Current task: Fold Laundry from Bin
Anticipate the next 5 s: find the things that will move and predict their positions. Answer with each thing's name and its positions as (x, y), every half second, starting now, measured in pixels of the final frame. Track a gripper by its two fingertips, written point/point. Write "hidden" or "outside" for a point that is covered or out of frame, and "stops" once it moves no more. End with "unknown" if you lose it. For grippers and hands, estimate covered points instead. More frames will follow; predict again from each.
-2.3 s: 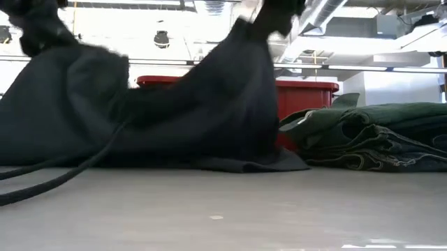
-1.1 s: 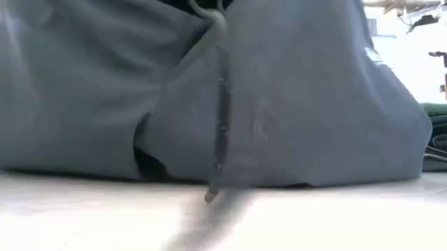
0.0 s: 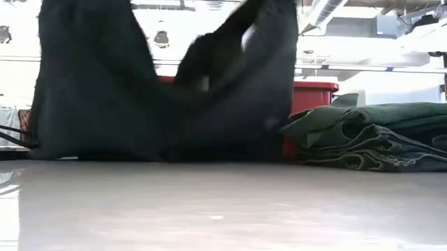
dark grey drawstring shorts: (161, 94) (175, 125) (220, 150) (220, 150) (220, 150) (221, 151) (227, 153) (227, 153) (227, 153) (222, 171) (217, 188)
left gripper: outside (14, 28)/(20, 24) outside outside outside (17, 150)/(45, 143) outside outside outside outside outside
right gripper: outside (355, 35)/(362, 39) (363, 21)/(374, 38) (314, 83)/(335, 91) (276, 97)/(291, 114) (291, 121)/(302, 126) (297, 84)/(307, 87) outside outside outside (290, 167)/(300, 174)

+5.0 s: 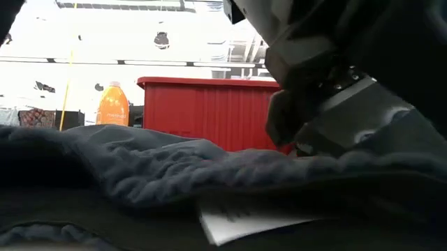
dark grey drawstring shorts: (217, 188) (200, 162) (184, 135) (168, 108) (141, 122) (114, 136) (87, 150) (83, 146) stops
right gripper: (290, 167)/(300, 174) (289, 128)/(298, 134) (288, 89)/(296, 94) (288, 50)/(293, 54) (210, 52)/(225, 60) (132, 53)/(156, 65) (54, 54)/(87, 70) (108, 64)/(126, 77) outside outside (175, 72)/(214, 112)

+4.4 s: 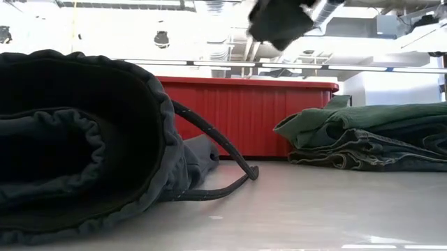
dark grey drawstring shorts: (80, 145) (80, 145) (76, 143) (95, 134) (131, 122) (167, 110) (184, 103) (196, 98) (207, 92) (253, 115) (272, 131)
left gripper: outside outside outside outside outside outside outside outside (129, 167)/(136, 164) (142, 175)/(153, 169) (152, 181)/(165, 174)
right gripper: outside (175, 72)/(214, 112) (147, 85)/(183, 139) outside outside outside outside outside outside outside (302, 45)/(308, 50)

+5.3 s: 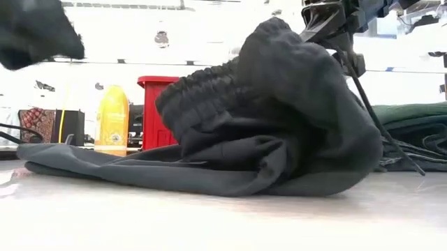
dark grey drawstring shorts: (251, 129) (251, 129) (251, 129) (251, 129) (251, 125) (251, 117) (219, 100) (136, 105) (125, 127) (131, 136) (127, 141)
left gripper: outside (198, 29)/(171, 0) (210, 45)/(205, 14) (222, 62)/(239, 28) (236, 63)/(255, 38) (251, 54)/(258, 46) outside (87, 24)/(94, 21) (86, 98)/(93, 96) (93, 123)/(100, 121) (89, 131)/(96, 129)
right gripper: (290, 45)/(295, 50) (288, 47)/(294, 52) (287, 47)/(293, 52) (286, 47)/(291, 52) (287, 43)/(292, 48) (290, 36)/(295, 42) outside (196, 47)/(200, 52) (178, 106)/(183, 109) (183, 119)/(193, 120) (183, 99)/(195, 107)

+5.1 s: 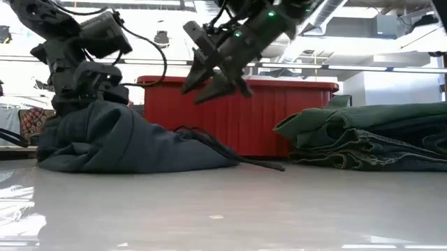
dark grey drawstring shorts: (126, 142) (138, 123) (124, 125) (110, 137) (106, 145) (105, 145) (105, 145) (105, 145) (148, 146) (170, 146) (164, 145)
left gripper: (87, 132)/(94, 130) (120, 73)/(127, 70) (103, 74)/(110, 71) (75, 109)/(82, 107) (75, 127)/(85, 125) (66, 129)/(98, 123) (68, 131)/(107, 120) (73, 138)/(111, 127) (101, 145)/(129, 126) (112, 146)/(137, 125) (116, 145)/(139, 126)
right gripper: (182, 93)/(195, 103) (194, 49)/(210, 72) (173, 25)/(191, 54) (109, 65)/(133, 83) (71, 120)/(102, 133) (97, 62)/(121, 77) (187, 55)/(201, 72) (224, 74)/(239, 94) (269, 115)/(286, 143) (287, 129)/(305, 159) (271, 128)/(289, 160)

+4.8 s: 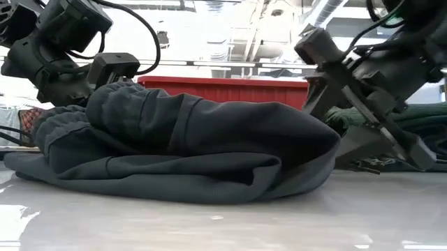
dark grey drawstring shorts: (178, 146) (143, 144) (156, 132) (227, 92) (276, 47) (314, 33) (362, 63) (381, 92) (381, 94) (381, 97) (382, 100)
left gripper: (115, 146)/(140, 125) (118, 144)/(137, 128) (129, 124)/(140, 114) (186, 72)/(193, 65) (250, 26)/(256, 20) (298, 21)/(302, 16) (331, 62)/(335, 57) (331, 91)/(336, 85) (308, 89)/(317, 82) (295, 66)/(302, 57) (291, 36)/(297, 27)
right gripper: (293, 132)/(311, 162) (237, 123)/(256, 158) (231, 102)/(242, 121) outside outside outside (385, 45)/(392, 48) (384, 74)/(392, 77) (370, 61)/(377, 67) (353, 64)/(363, 73) (353, 94)/(367, 101)

